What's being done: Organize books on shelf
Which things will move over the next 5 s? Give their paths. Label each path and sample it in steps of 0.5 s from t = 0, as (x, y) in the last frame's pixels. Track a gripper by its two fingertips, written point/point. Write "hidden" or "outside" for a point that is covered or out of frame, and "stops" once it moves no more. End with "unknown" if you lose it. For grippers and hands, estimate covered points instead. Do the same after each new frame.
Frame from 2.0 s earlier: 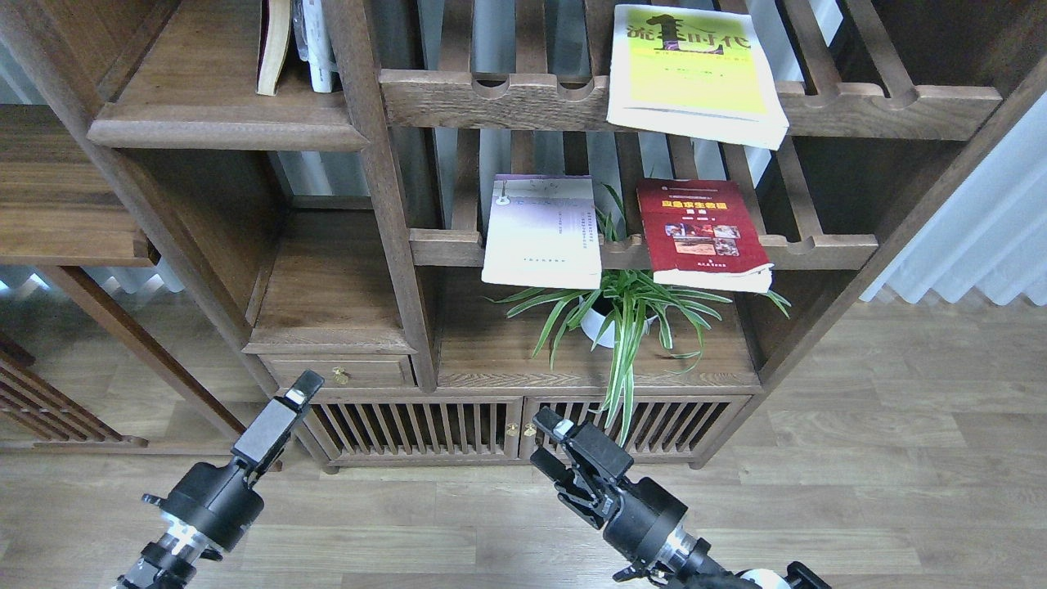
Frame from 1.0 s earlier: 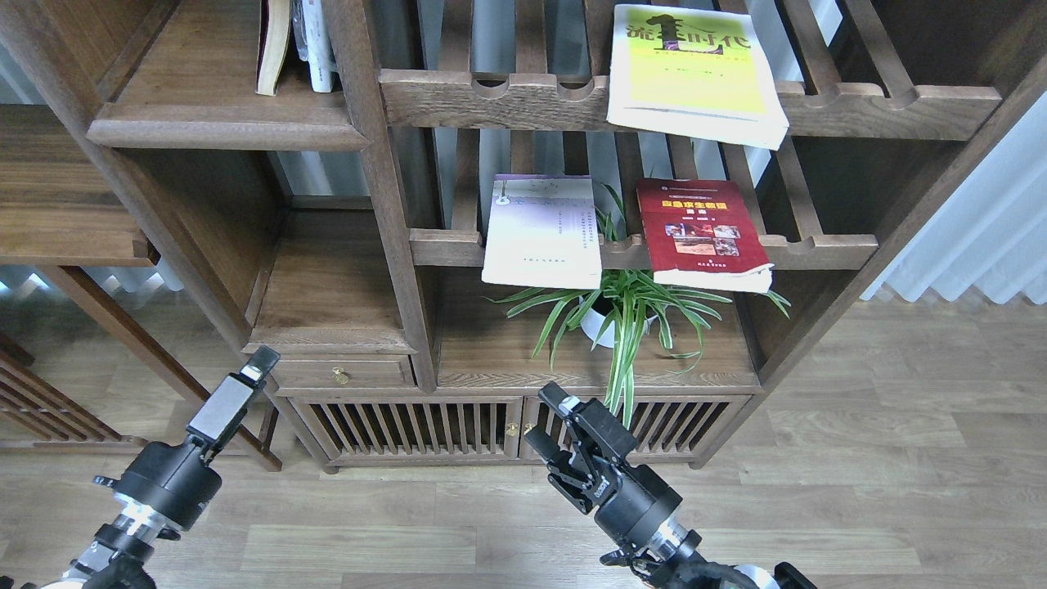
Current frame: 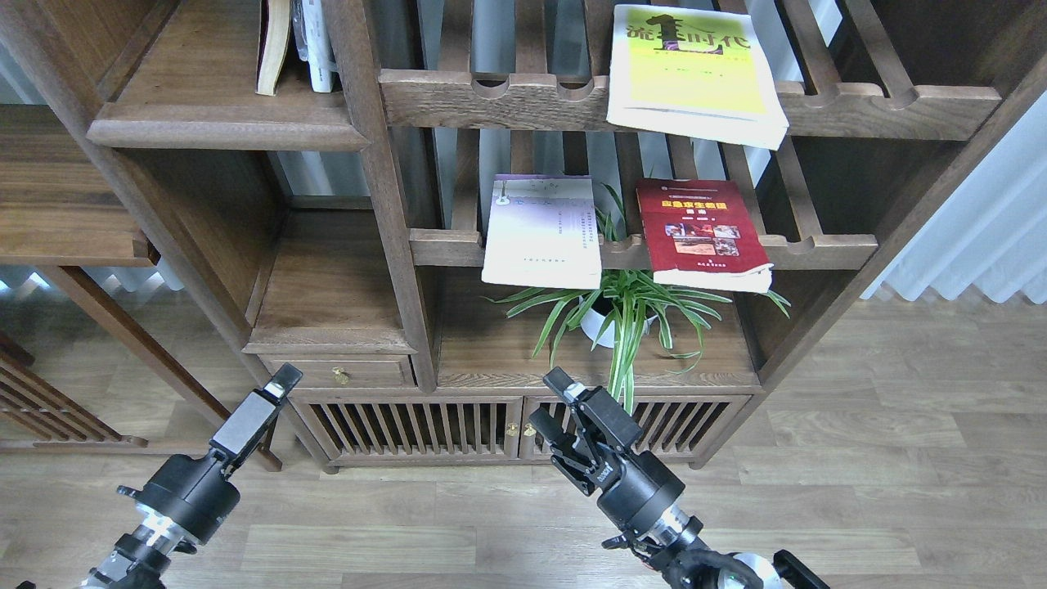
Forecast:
robot's left gripper: (265, 357)/(329, 405) (236, 350)/(305, 393) (232, 364)/(302, 406) (227, 363)/(298, 404) (215, 361)/(287, 400) (193, 354)/(270, 388) (178, 352)/(255, 386) (169, 349)/(248, 382) (159, 349)/(239, 381) (130, 350)/(214, 380) (121, 349)/(206, 378)
robot's right gripper: (565, 369)/(509, 413) (599, 341)/(541, 377) (635, 329)/(573, 352) (642, 313)/(580, 334) (657, 304)/(592, 321) (652, 313)/(587, 329) (685, 295)/(619, 304) (729, 285)/(664, 287) (729, 269)/(663, 272) (738, 262)/(681, 262) (730, 259)/(704, 258)

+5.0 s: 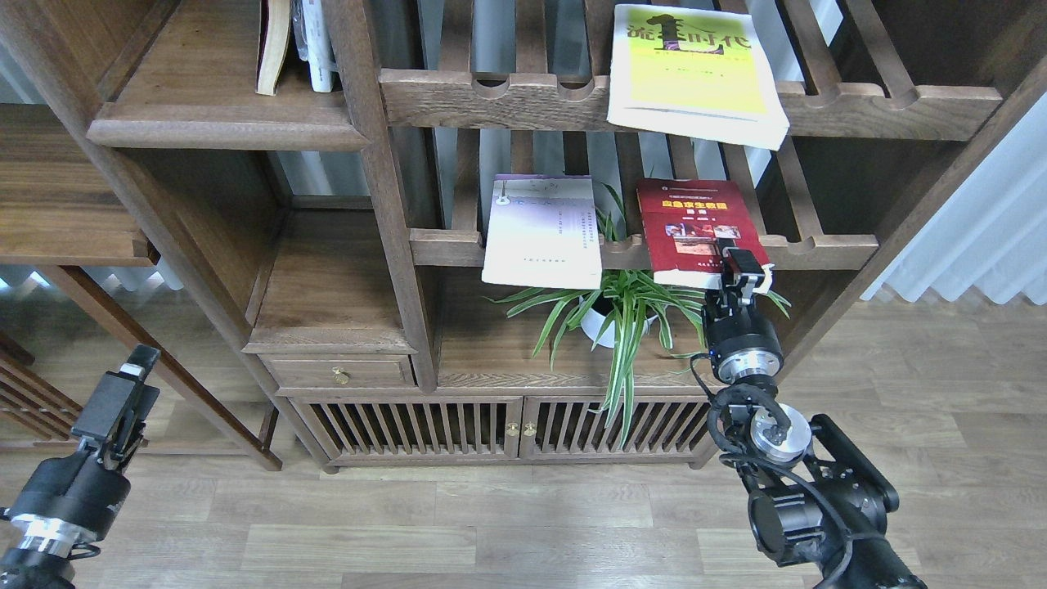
red book: (703, 234) (687, 229) (672, 197) (754, 264) (828, 332) (779, 409) (674, 448) (529, 427) (473, 433) (440, 444) (435, 445)
robot's left gripper: (121, 349)/(206, 378) (117, 348)/(203, 377) (118, 353)/(203, 381) (116, 355)/(201, 382) (114, 363)/(198, 388) (136, 386)/(215, 412) (195, 423)/(263, 458) (183, 404)/(252, 443) (207, 409)/(271, 448) (266, 439)/(318, 490) (334, 421)/(380, 476)
robot's right gripper: (730, 259)/(704, 258) (699, 248)/(695, 248) (692, 229)/(688, 229) (770, 286)/(767, 285) (857, 389)/(854, 387) (781, 448)/(777, 447) (663, 455)/(659, 455) (560, 437)/(557, 439) (504, 440)/(500, 442) (478, 448)/(474, 450) (475, 450)/(472, 452)

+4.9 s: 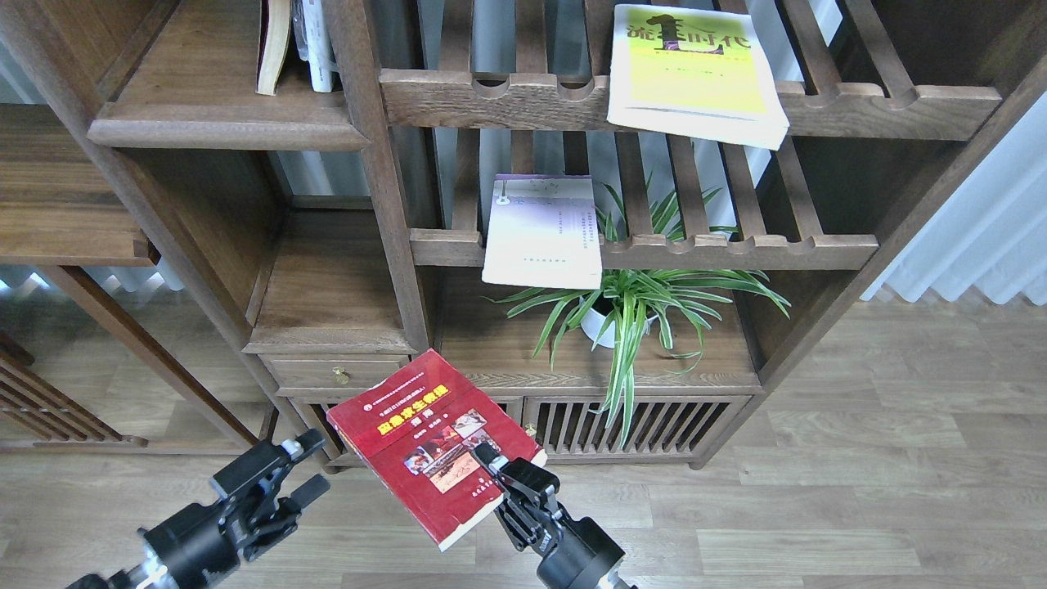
red book: (435, 445) (431, 446) (429, 447) (426, 449) (425, 451) (401, 473) (311, 539) (236, 511) (150, 483) (76, 450) (23, 374)
robot's left gripper: (323, 428)/(369, 483) (360, 423)/(403, 479) (381, 411)/(421, 461) (407, 424)/(428, 450) (426, 431)/(427, 433) (398, 464)/(400, 466) (302, 526)/(304, 529) (219, 454)/(221, 456) (135, 472)/(138, 473) (46, 429)/(51, 429) outside
robot's right gripper: (476, 449)/(472, 452) (471, 449)/(468, 452) (471, 449)/(467, 452) (467, 451)/(463, 454) (479, 445)/(453, 465) (543, 399)/(483, 435) (567, 403)/(508, 436) (577, 394)/(518, 424) (576, 403)/(518, 432) (585, 404)/(527, 432) (589, 403)/(531, 430)

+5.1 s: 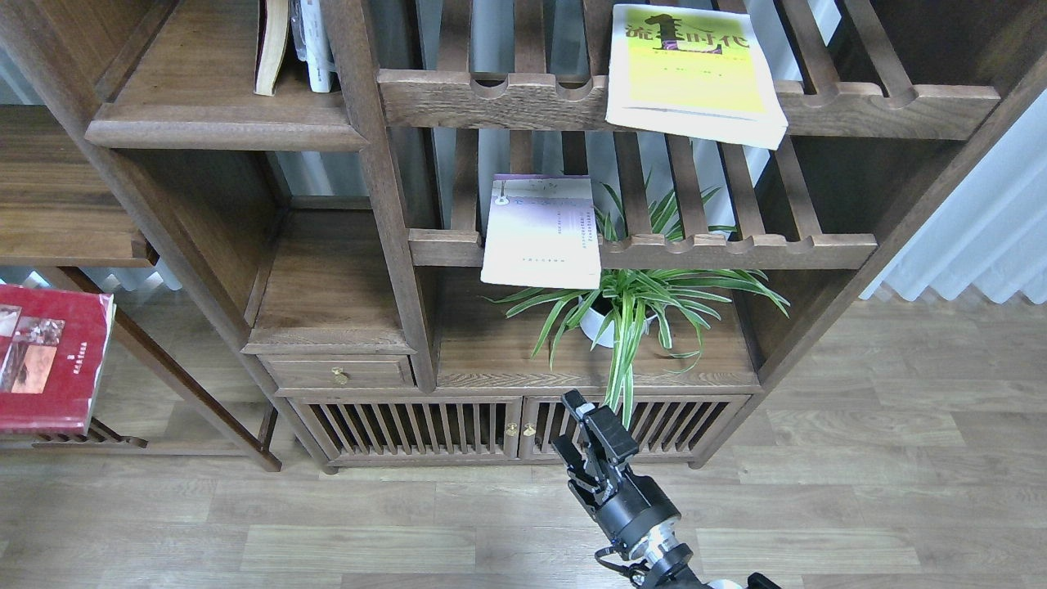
red book: (13, 360) (3, 234) (21, 183) (43, 111) (45, 47) (44, 16) (128, 6) (166, 0) (182, 1) (207, 5) (216, 13)

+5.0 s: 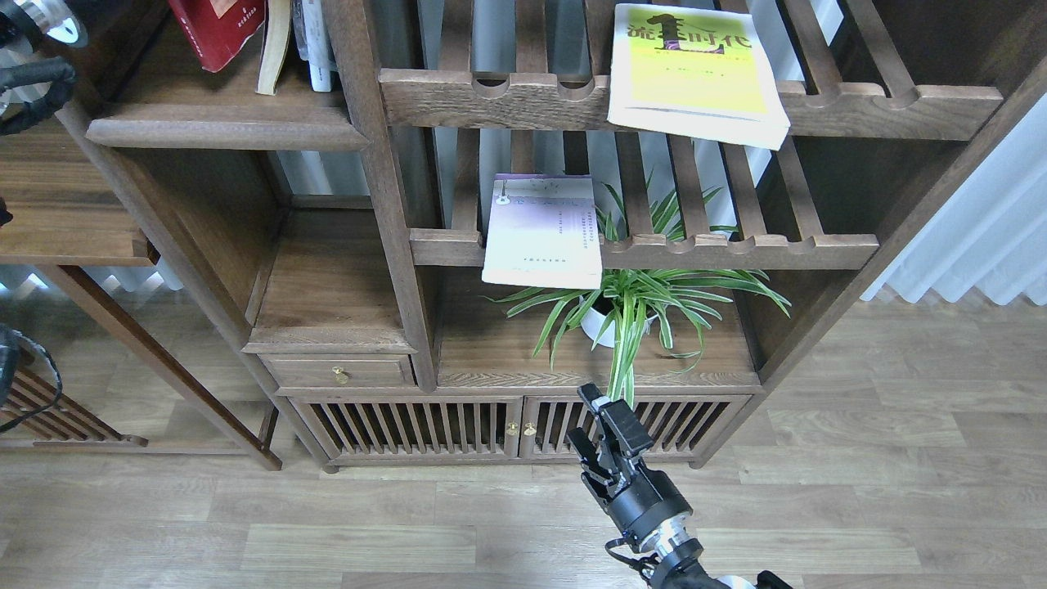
red book: (216, 13) (221, 17) (224, 20) (221, 33) (226, 34) stops
robot's left gripper: outside outside outside outside outside outside outside outside/(163, 12) (140, 228)/(191, 271) (146, 293)/(204, 332) (122, 281)/(183, 317)
robot's right gripper: (605, 397)/(547, 421) (611, 394)/(552, 417) (612, 391)/(553, 414) (611, 390)/(553, 413) (612, 390)/(553, 413) (611, 388)/(552, 410) (605, 373)/(545, 396) (598, 353)/(537, 376) (616, 325)/(553, 345) (664, 254)/(595, 267) (672, 237)/(602, 250)

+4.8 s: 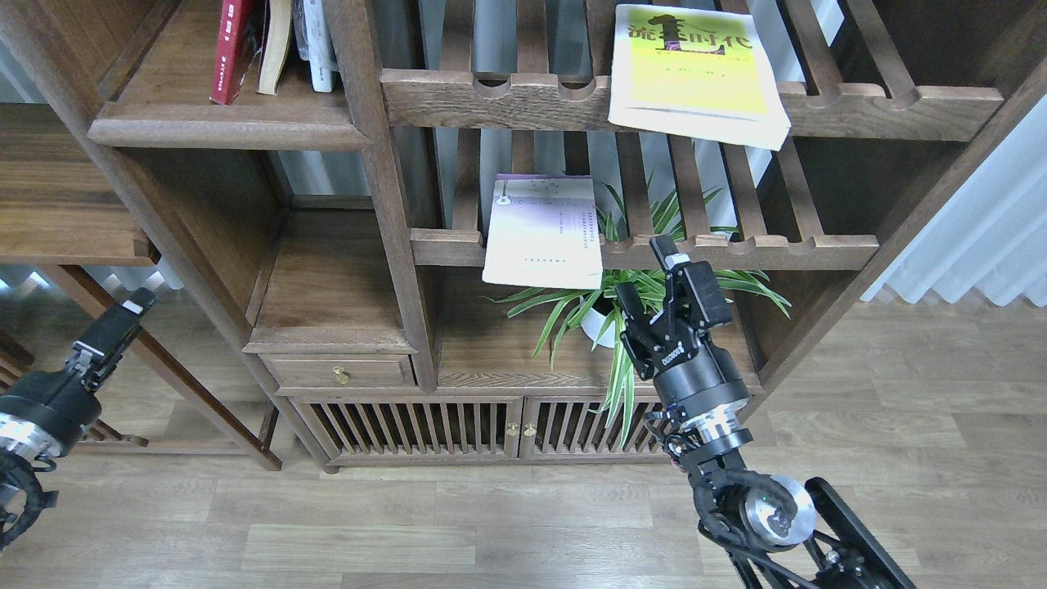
yellow book: (695, 74) (695, 74) (695, 74) (695, 74) (698, 73) (721, 66) (744, 60) (874, 182) (950, 347) (787, 429) (634, 457)
robot's left gripper: (121, 287)/(182, 323) (117, 269)/(180, 305) (100, 266)/(166, 301) (104, 267)/(170, 302) (106, 262)/(171, 298) (106, 259)/(172, 294) (103, 259)/(170, 294) (97, 259)/(166, 294) (116, 270)/(183, 305) (185, 348)/(243, 390) (271, 422)/(322, 462)
robot's right gripper: (670, 254)/(601, 267) (694, 164)/(619, 176) (697, 125)/(619, 138) (717, 112)/(640, 122) (721, 98)/(679, 101) (723, 85)/(719, 85) (776, 64)/(771, 63) (985, 218)/(981, 217) (1020, 382)/(1015, 380) (853, 450)/(848, 448) (674, 455)/(670, 456)

